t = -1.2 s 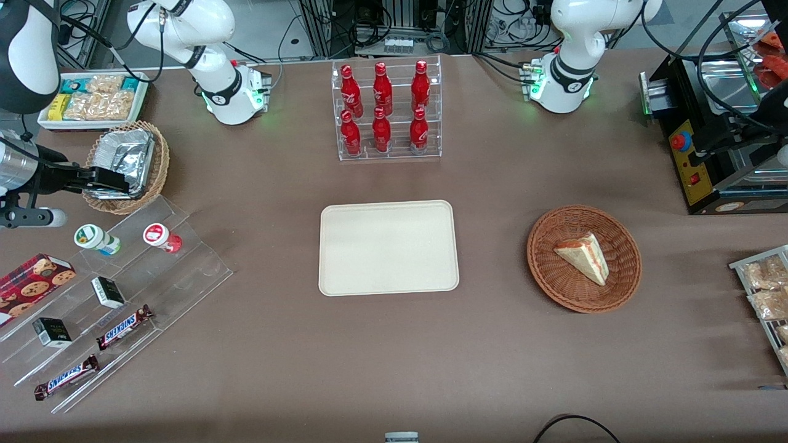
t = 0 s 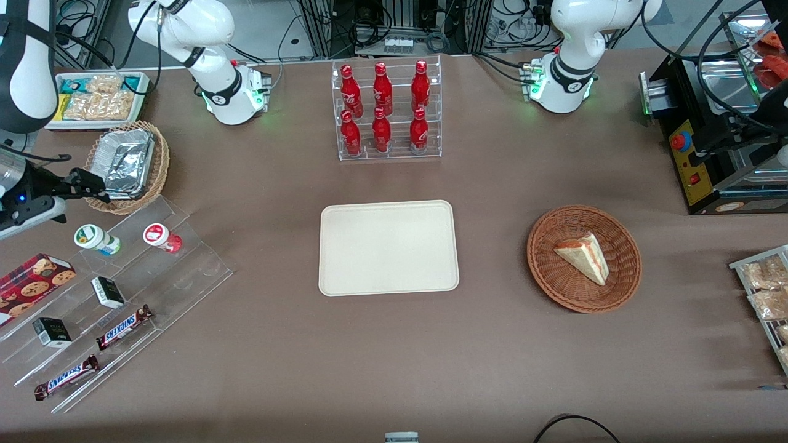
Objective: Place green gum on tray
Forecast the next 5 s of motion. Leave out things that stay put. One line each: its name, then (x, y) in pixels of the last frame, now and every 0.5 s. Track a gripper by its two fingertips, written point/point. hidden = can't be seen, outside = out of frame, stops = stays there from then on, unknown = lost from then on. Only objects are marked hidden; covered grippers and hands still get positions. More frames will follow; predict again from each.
green and white gum bottle: (96, 239) (96, 239) (96, 239) (96, 239) (96, 239) (96, 239) (96, 239) (106, 238) (178, 236) (247, 231) hidden
gripper: (67, 219)/(107, 201) (60, 230)/(95, 203) (63, 243)/(97, 216) (70, 252)/(103, 225) (73, 254)/(105, 227) (79, 252)/(104, 231) (82, 250)/(101, 233) (90, 249)/(110, 231) (162, 244)/(182, 229) (234, 233)/(256, 222) (298, 244)/(320, 237)

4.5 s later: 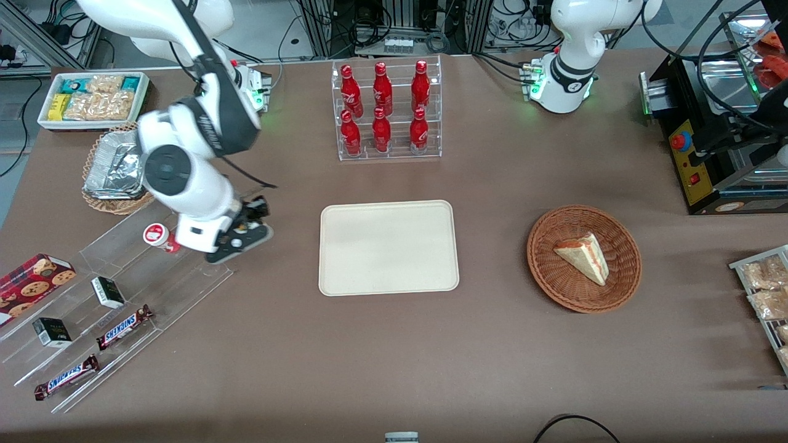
green and white gum bottle: (252, 230) hidden hidden hidden hidden hidden hidden hidden hidden (384, 246) (384, 246)
gripper: (239, 233)/(260, 222) (302, 244)/(323, 237) (345, 244)/(366, 240) (367, 248)/(387, 246) (374, 247)/(394, 245) (373, 248)/(396, 246) (369, 248)/(401, 245) (371, 250)/(403, 246) (359, 241)/(393, 235) (327, 232)/(363, 223) (265, 225)/(304, 212)

